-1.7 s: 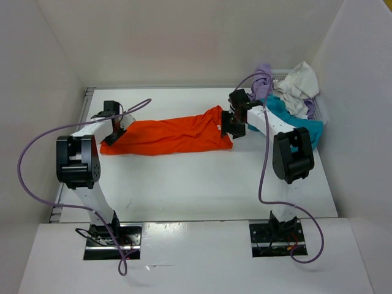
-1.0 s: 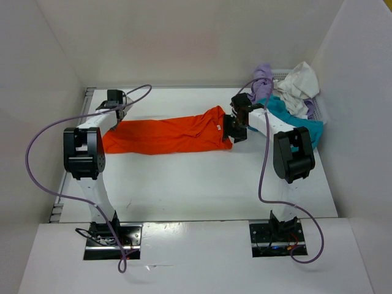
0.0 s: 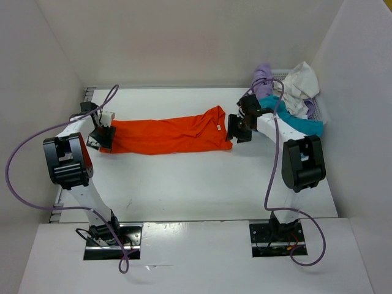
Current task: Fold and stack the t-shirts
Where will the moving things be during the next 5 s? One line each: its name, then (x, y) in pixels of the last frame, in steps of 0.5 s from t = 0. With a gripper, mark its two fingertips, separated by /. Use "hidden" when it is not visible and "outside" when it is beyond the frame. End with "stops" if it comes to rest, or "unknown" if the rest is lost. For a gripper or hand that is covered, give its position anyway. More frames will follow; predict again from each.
orange t-shirt: (170, 135) (169, 136) (168, 138) (166, 144) (165, 146) (164, 147) (160, 143) (157, 137) stops
left gripper: (110, 150)/(97, 149) (107, 152)/(100, 152) (103, 157)/(101, 156) (99, 164)/(94, 161) (98, 151)/(84, 145) (100, 148)/(92, 145) (103, 160)/(97, 157) (107, 169)/(95, 164) (103, 169)/(86, 165) (106, 166)/(85, 162) (108, 164)/(86, 160)
right gripper: (227, 140)/(238, 143) (227, 145)/(234, 147) (228, 149)/(231, 150) (230, 149)/(234, 150) (231, 146)/(242, 150) (228, 145)/(236, 147) (220, 125)/(227, 127) (195, 118)/(209, 120) (159, 161)/(172, 160) (136, 179)/(148, 181) (130, 182)/(143, 186)

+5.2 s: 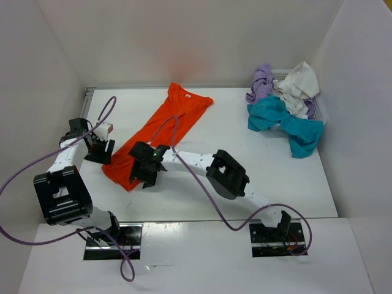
orange t-shirt: (157, 137) (158, 137) (163, 138) (177, 141) (184, 143) (184, 143) (184, 143) (184, 144) (185, 147) stops
left gripper: (110, 164)/(86, 159) (112, 164)/(87, 158) (115, 163)/(92, 158) (142, 153)/(124, 162) (164, 155)/(152, 181) (178, 175)/(164, 205) (178, 192)/(166, 207) (173, 199)/(169, 202) (179, 199)/(168, 212) (182, 175)/(169, 203) (164, 148)/(154, 173)
right gripper: (130, 181)/(143, 187) (131, 183)/(135, 189) (150, 188)/(153, 190) (192, 195)/(198, 197) (207, 193)/(216, 196) (202, 189)/(211, 191) (201, 190)/(208, 192) (205, 193)/(208, 194) (208, 196)/(213, 197) (206, 170)/(215, 172) (194, 125)/(205, 127)

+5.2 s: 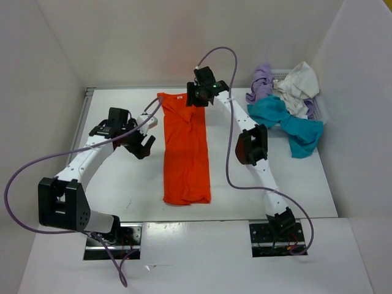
orange t-shirt: (185, 148) (185, 148) (185, 148) (185, 148) (183, 153) (183, 153) (183, 153) (183, 153) (180, 153) stops
left gripper: (153, 138)/(142, 159) (155, 138)/(145, 159) (156, 137)/(146, 157) (157, 137)/(147, 158) (163, 141)/(154, 160) (179, 160)/(173, 187) (188, 183)/(176, 211) (181, 199)/(175, 208) (174, 203)/(171, 207) (171, 204)/(168, 207) (171, 204)/(168, 207)
right gripper: (187, 106)/(198, 107) (186, 114)/(196, 115) (183, 119)/(190, 119) (183, 120)/(186, 120) (171, 125)/(175, 125) (191, 133)/(204, 132) (211, 173)/(225, 173) (202, 195)/(215, 197) (200, 205)/(207, 206) (198, 210)/(204, 211) (197, 207)/(207, 208)

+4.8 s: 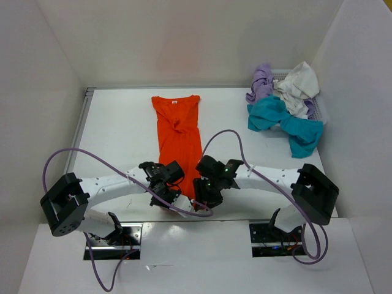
orange t-shirt: (179, 153) (179, 153) (178, 154) (177, 144) (179, 135) (179, 134) (179, 133) (178, 132) (178, 132) (178, 132) (178, 138)
left gripper: (171, 204)/(168, 207) (171, 204)/(168, 207) (170, 206)/(167, 209) (159, 171)/(156, 173) (163, 136)/(160, 137) (167, 134)/(158, 138) (172, 131)/(157, 140) (178, 144)/(158, 153) (181, 167)/(159, 173) (170, 167)/(160, 170) (162, 170)/(159, 172)
right gripper: (197, 208)/(207, 209) (198, 205)/(206, 205) (198, 206)/(201, 206) (193, 178)/(196, 179) (197, 138)/(200, 138) (200, 137)/(205, 138) (203, 137)/(211, 138) (203, 144)/(213, 146) (199, 158)/(208, 161) (199, 162)/(204, 164) (198, 170)/(200, 171)

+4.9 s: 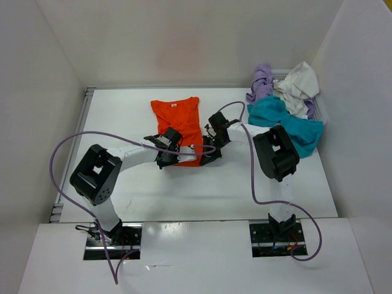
orange t-shirt: (178, 132) (177, 161) (176, 170) (176, 168) (179, 162) (180, 159) stops
left gripper: (164, 167)/(160, 168) (154, 183)/(150, 185) (152, 170)/(149, 172) (156, 147)/(153, 149) (164, 138)/(161, 139) (170, 115)/(158, 127) (169, 119)/(155, 136) (168, 134)/(157, 153) (167, 140)/(160, 162) (163, 130)/(159, 152) (164, 122)/(161, 144)
right gripper: (200, 164)/(202, 165) (191, 195)/(194, 196) (192, 187)/(195, 188) (195, 169)/(198, 170) (200, 159)/(203, 160) (206, 147)/(211, 149) (201, 150)/(211, 153) (196, 149)/(206, 153) (192, 139)/(200, 140) (193, 140)/(201, 141) (197, 146)/(205, 148)

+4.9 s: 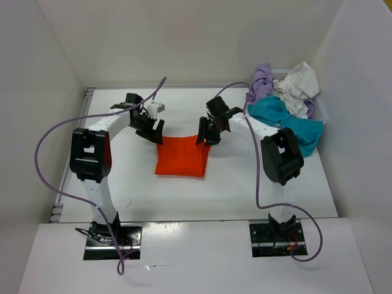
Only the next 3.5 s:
orange t-shirt: (181, 156) (181, 156) (181, 156) (181, 156) (181, 155) (178, 152) (146, 130) (121, 110)
left gripper: (164, 122)/(161, 144) (165, 124)/(163, 142) (165, 123)/(163, 143) (167, 130)/(165, 153) (169, 140)/(167, 160) (163, 147)/(161, 154) (129, 128)/(128, 132) (106, 106)/(104, 109)
right gripper: (196, 145)/(205, 146) (200, 153)/(204, 154) (202, 158)/(207, 160) (204, 159)/(212, 162) (209, 156)/(218, 160) (221, 151)/(230, 155) (229, 150)/(238, 154) (231, 148)/(241, 151)

